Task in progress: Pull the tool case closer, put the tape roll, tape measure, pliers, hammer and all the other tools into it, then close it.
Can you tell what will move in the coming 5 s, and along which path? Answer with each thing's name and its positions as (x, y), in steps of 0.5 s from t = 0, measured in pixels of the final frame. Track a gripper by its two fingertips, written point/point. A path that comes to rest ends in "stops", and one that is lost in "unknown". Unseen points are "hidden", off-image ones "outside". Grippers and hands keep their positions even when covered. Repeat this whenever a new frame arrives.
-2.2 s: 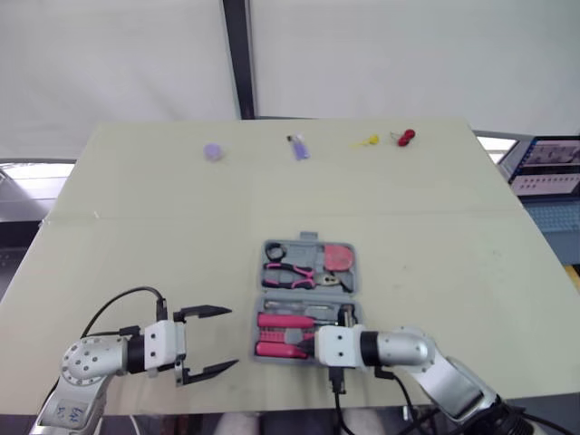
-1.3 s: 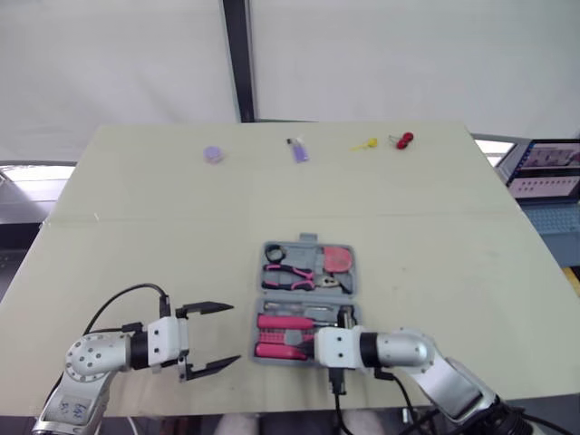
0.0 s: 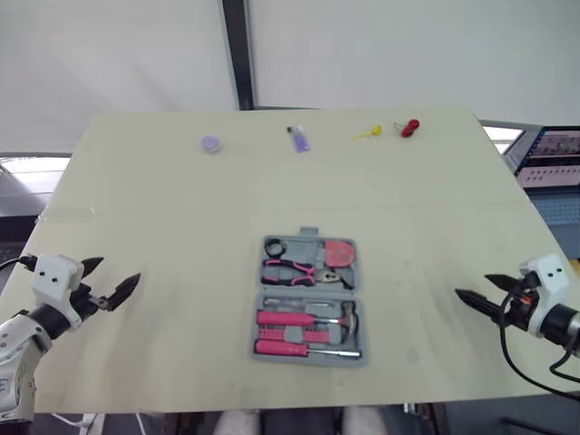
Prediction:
grey tool case: (309, 303) (309, 303) (309, 303) (310, 303) (311, 306) (308, 317) (304, 329) (303, 335) stops
black tape roll: (275, 250) (275, 250) (275, 250) (278, 249) (278, 251) (272, 261) (267, 271) (264, 277) stops
pink tape measure: (338, 256) (338, 256) (338, 256) (341, 256) (343, 259) (338, 267) (334, 275) (331, 279) stops
pink and black pliers: (298, 275) (298, 275) (298, 275) (300, 275) (301, 279) (296, 289) (292, 300) (289, 305) stops
pink-handled hammer: (308, 321) (308, 321) (308, 321) (309, 322) (310, 326) (308, 339) (305, 351) (304, 357) stops
pink-handled screwdriver: (304, 351) (304, 351) (304, 351) (305, 352) (305, 356) (304, 371) (302, 386) (302, 393) stops
clear tester screwdriver: (297, 304) (297, 304) (297, 304) (298, 305) (298, 309) (295, 321) (292, 333) (290, 339) stops
left gripper: (104, 258)/(140, 273) (148, 257)/(179, 277) (222, 274)/(234, 283) (258, 283)/(262, 287) (264, 291)/(268, 294) (259, 304)/(263, 307) (254, 317)/(258, 320) (252, 323)/(256, 326) (252, 324)/(256, 326) (250, 324)/(255, 327) (239, 326)/(243, 330)
right gripper: (455, 290)/(484, 275) (430, 278)/(458, 264) (383, 294)/(394, 288) (360, 300)/(364, 298) (354, 302)/(358, 300) (351, 311)/(356, 309) (348, 321)/(353, 319) (347, 324)/(351, 323) (346, 324)/(351, 323) (351, 325)/(355, 323) (361, 315)/(368, 307)

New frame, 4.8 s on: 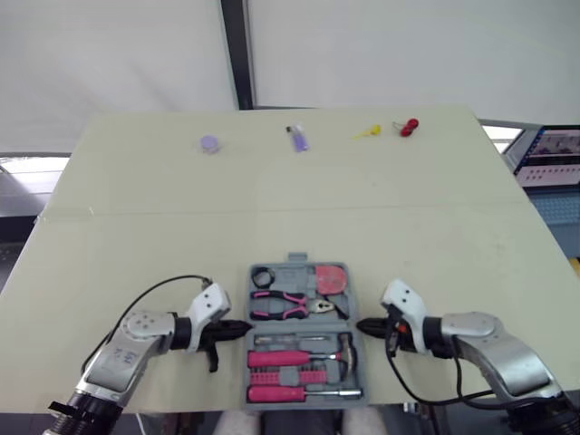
grey tool case: (303, 335) (303, 335) (303, 335) (303, 335) (303, 335) (302, 335) (301, 334) (303, 334) (306, 337) (305, 347) (302, 355)
black tape roll: (263, 277) (263, 277) (263, 277) (262, 277) (261, 276) (258, 274) (255, 274) (255, 279) (258, 288) hidden hidden
pink tape measure: (331, 279) (331, 279) (331, 279) (331, 279) (331, 279) (330, 277) (332, 275) (337, 279) (344, 292) hidden hidden
left gripper: (248, 324)/(253, 327) (225, 331)/(228, 335) (248, 385)/(251, 391) (247, 387)/(250, 392) (246, 389)/(248, 394) (246, 389)/(249, 394) (249, 387)/(251, 393) (252, 385)/(255, 390) (254, 376)/(258, 381) (244, 363)/(248, 368) (196, 321)/(203, 330)
right gripper: (355, 325)/(360, 323) (371, 300)/(382, 285) (343, 273)/(347, 273) (337, 277)/(348, 274) (331, 282)/(348, 276) (328, 282)/(348, 274) (330, 281)/(347, 270) (337, 287)/(351, 271) (345, 299)/(354, 276) (354, 331)/(351, 300) (382, 328)/(383, 301)

